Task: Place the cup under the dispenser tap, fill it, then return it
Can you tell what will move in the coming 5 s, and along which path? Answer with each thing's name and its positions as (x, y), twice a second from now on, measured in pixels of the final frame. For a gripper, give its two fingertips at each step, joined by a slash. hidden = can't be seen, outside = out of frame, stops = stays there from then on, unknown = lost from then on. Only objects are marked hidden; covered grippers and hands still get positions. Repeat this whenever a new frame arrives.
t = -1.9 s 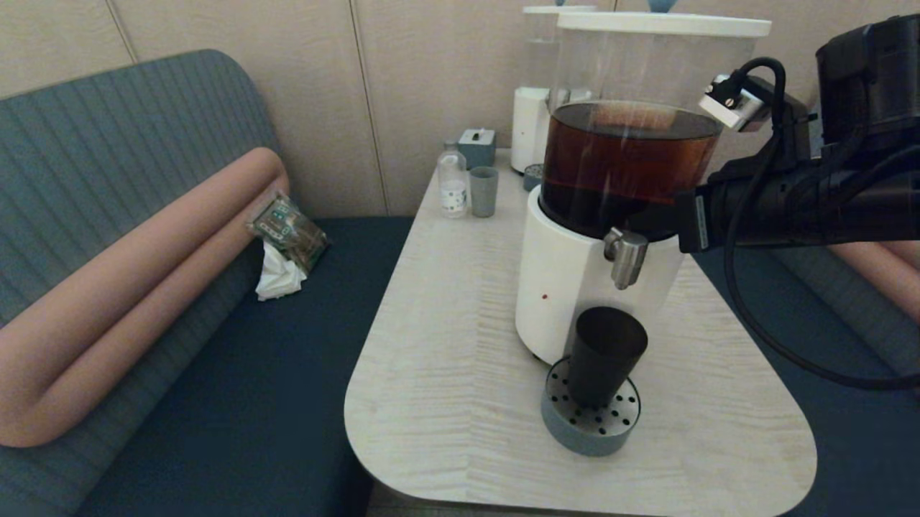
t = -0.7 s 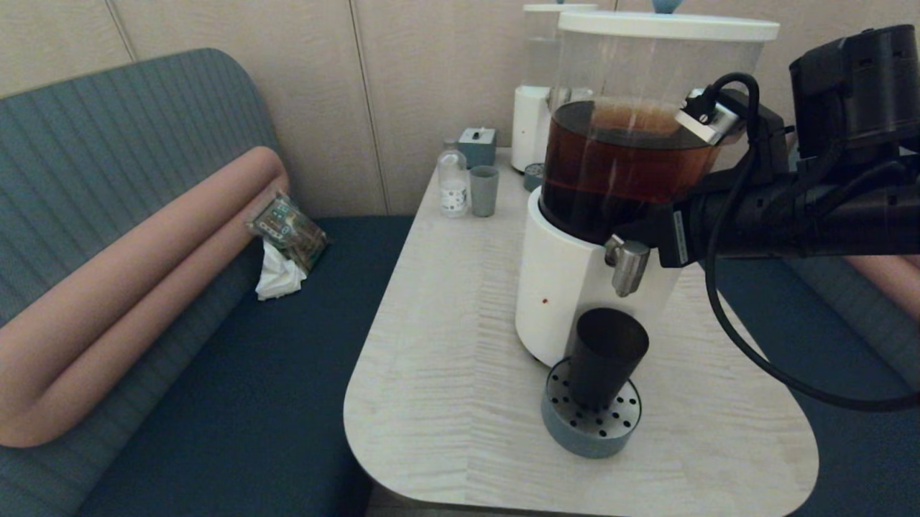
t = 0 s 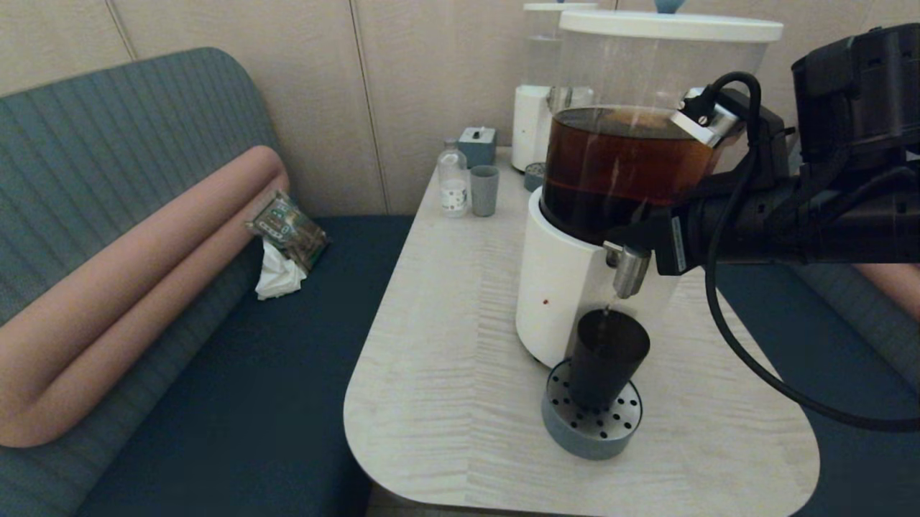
right gripper: (604, 231)/(602, 237) (607, 229)/(605, 234) (622, 223)/(621, 228) (673, 223)/(671, 228) (723, 223)/(722, 228) outside outside outside outside outside outside

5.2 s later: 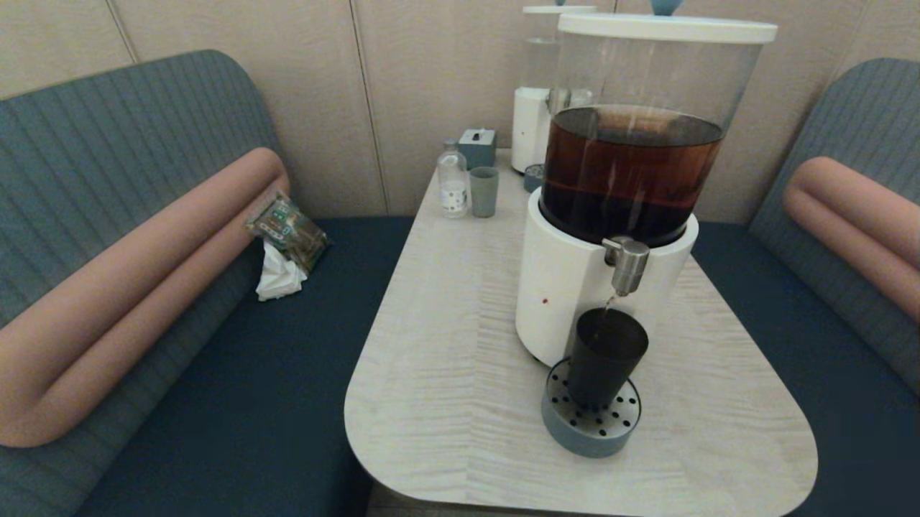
left gripper: outside outside outside outside outside (33, 264)/(35, 272) (195, 254)/(197, 262) (358, 245)/(359, 253) (506, 241)/(506, 248) (533, 250)/(533, 257) (555, 245)/(556, 252)

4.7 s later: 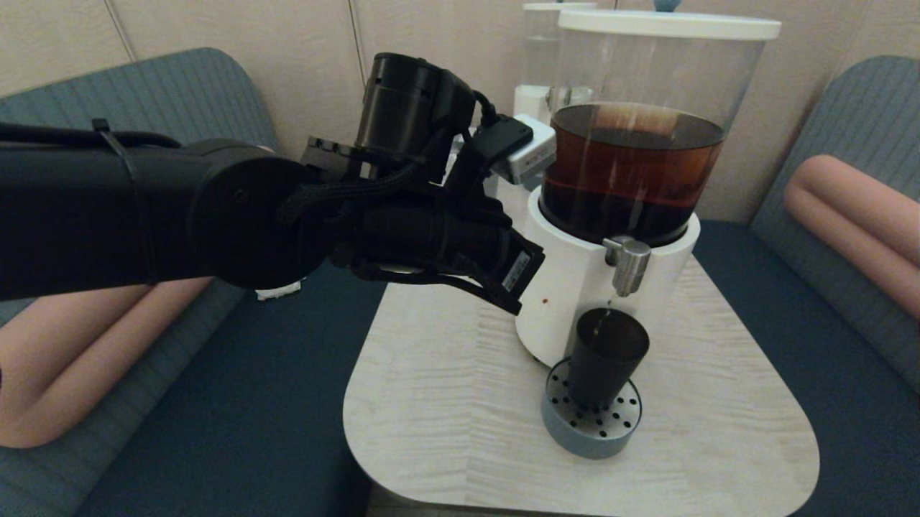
left gripper: (542, 250)/(542, 257) (566, 242)/(567, 249) (581, 248)/(582, 256) (597, 248)/(598, 255) (603, 245)/(604, 252) (607, 243)/(608, 250) (609, 246)/(611, 253) stops

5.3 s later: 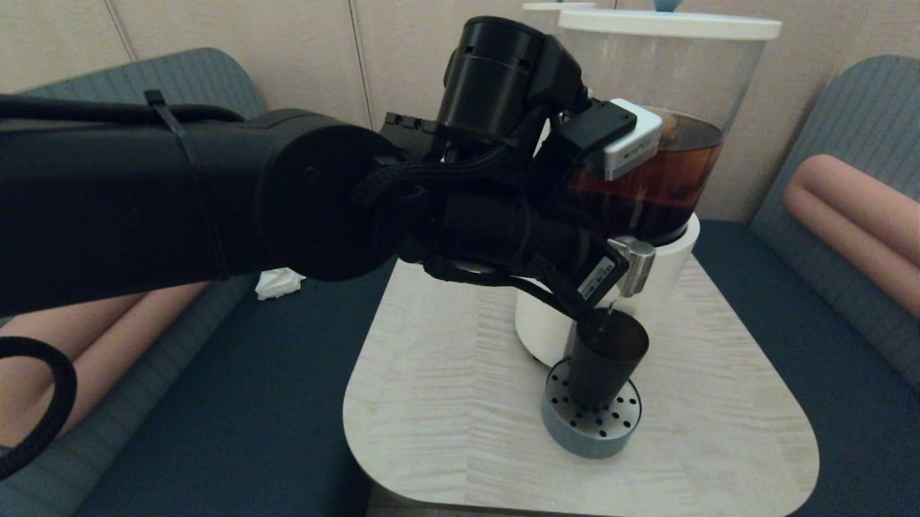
left gripper: (607, 246)/(608, 253) (614, 245)/(615, 252) (614, 249)/(615, 256) (615, 246)/(616, 254) (617, 247)/(618, 254) (621, 244)/(622, 251) (627, 238)/(628, 245) (630, 236)/(631, 243) (620, 236)/(622, 243) (551, 236)/(552, 245) (397, 180)/(398, 189)

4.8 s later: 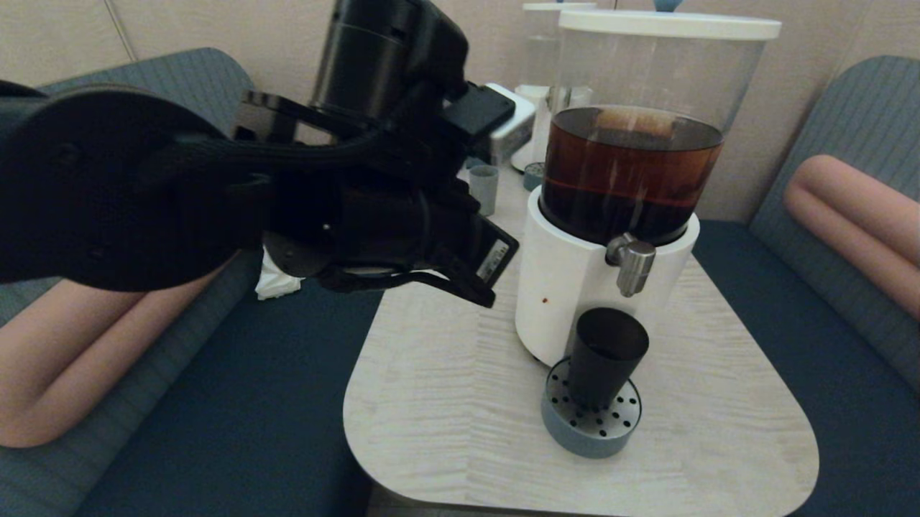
left gripper: (509, 237)/(510, 246) (229, 93)/(230, 103) (199, 151)/(201, 161) (232, 259)/(235, 269) (321, 260)/(324, 268) (375, 268)/(378, 274) (418, 276)/(421, 283) (445, 287)/(465, 314) (488, 302)/(516, 347) (499, 308)/(533, 359) (503, 311)/(539, 364)

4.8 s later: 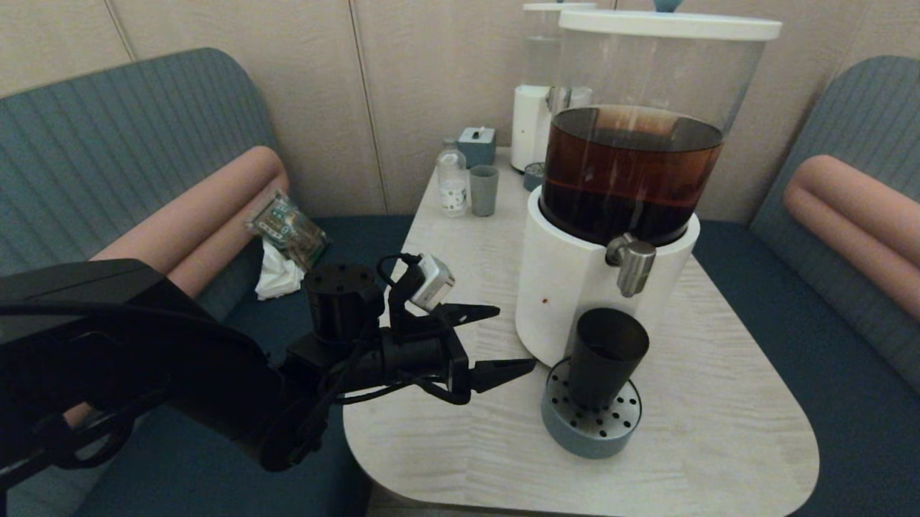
left gripper: (500, 310)/(536, 363) (508, 311)/(544, 365) (515, 312)/(552, 367) (524, 314)/(562, 369) (536, 316)/(573, 373) (546, 319)/(584, 377) (556, 321)/(595, 380) (567, 323)/(606, 383) (575, 325)/(615, 383) (567, 329)/(607, 391) (569, 329)/(609, 393)

